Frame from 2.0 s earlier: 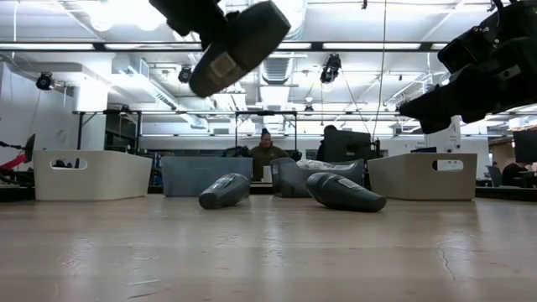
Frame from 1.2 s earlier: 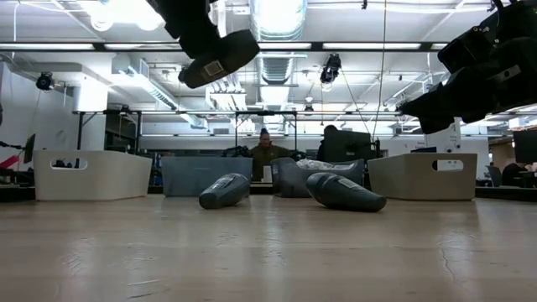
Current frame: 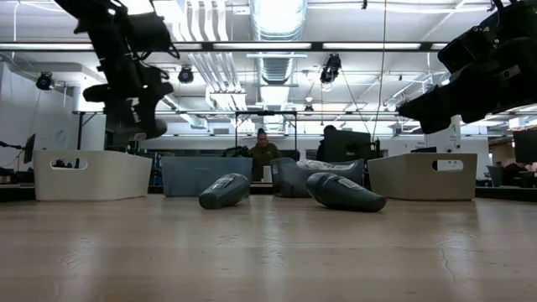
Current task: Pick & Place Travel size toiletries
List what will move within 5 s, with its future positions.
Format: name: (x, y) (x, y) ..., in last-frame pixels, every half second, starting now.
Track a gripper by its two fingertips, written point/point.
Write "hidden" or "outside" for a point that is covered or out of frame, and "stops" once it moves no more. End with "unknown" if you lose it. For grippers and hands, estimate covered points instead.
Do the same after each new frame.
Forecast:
dark gray toiletry bottle with barcode: (140, 132) (124, 150) hidden hidden hidden hidden hidden hidden hidden hidden hidden
robot's left gripper: (137, 130)/(152, 131) (110, 145)/(126, 148) (108, 166)/(124, 171) (107, 171)/(124, 176) (109, 170)/(127, 176) (110, 170)/(127, 176) (120, 151)/(138, 154) (127, 143)/(145, 143) (168, 130)/(184, 124) (190, 129)/(204, 122) (214, 128)/(227, 120)

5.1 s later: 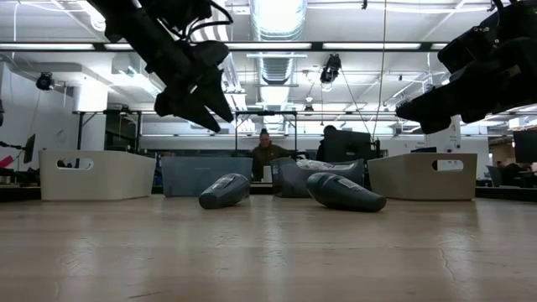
robot's left gripper: (217, 129)/(230, 120) (234, 147)/(249, 139) (231, 157)/(249, 151) (222, 174)/(241, 170) (221, 172)/(239, 169) (225, 167)/(246, 161) (213, 171)/(245, 163) (212, 199)/(245, 196) (212, 200)/(246, 198) (213, 197)/(246, 197) (215, 197)/(241, 197)

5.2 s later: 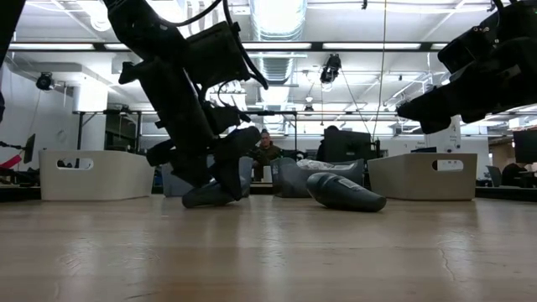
dark gray toiletry bottle: (215, 192) (216, 160) (217, 128) (211, 109) (190, 107) (167, 103) (145, 107) (125, 121) (107, 136) (102, 157) (99, 168)
robot's left gripper: (217, 197)/(238, 197) (221, 190)/(240, 191) (227, 143)/(245, 138) (217, 112)/(233, 105) (197, 116)/(213, 113) (170, 105)/(187, 103) (148, 110)/(165, 112) (128, 114)/(146, 118) (101, 134)/(119, 142) (97, 152)/(117, 159) (96, 158)/(117, 165)

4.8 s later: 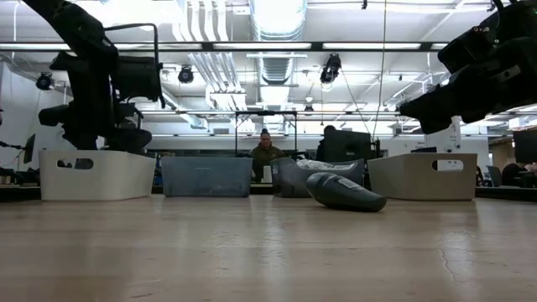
robot's left gripper: (96, 158)/(117, 165) (96, 160)/(118, 167) (101, 163)/(122, 168) (101, 162)/(122, 168) (103, 162)/(124, 168) (104, 162)/(125, 168) (105, 162)/(126, 168) (107, 157)/(137, 164) (132, 136)/(163, 139) (173, 118)/(204, 116) (223, 119)/(256, 118)

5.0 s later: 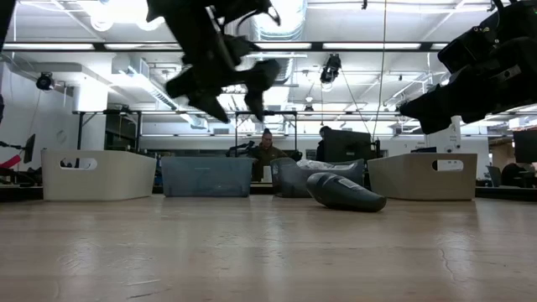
robot's left gripper: (223, 119)/(256, 118) (293, 96)/(321, 100) (310, 91)/(339, 88) (328, 95)/(351, 88) (330, 112)/(349, 113) (336, 113)/(350, 116) (319, 135)/(330, 139) (335, 150)/(341, 158) (346, 177)/(341, 197) (335, 199)/(337, 213) (326, 209)/(333, 214)

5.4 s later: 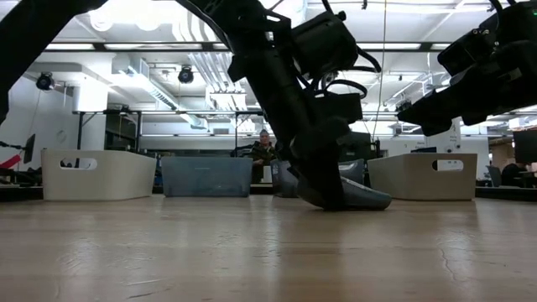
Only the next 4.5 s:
dark gray toiletry bottle: (343, 193) (330, 190) (315, 186) (277, 149) (239, 112) (201, 75) (180, 90) (159, 104) (139, 120) (113, 127)
robot's left gripper: (328, 209)/(337, 215) (318, 199)/(326, 205) (301, 193)/(307, 202) (303, 153)/(307, 158) (264, 111)/(268, 108) (217, 94)/(220, 84) (179, 104)/(191, 95) (160, 117)/(176, 112) (140, 135)/(158, 132) (115, 140)/(134, 140)

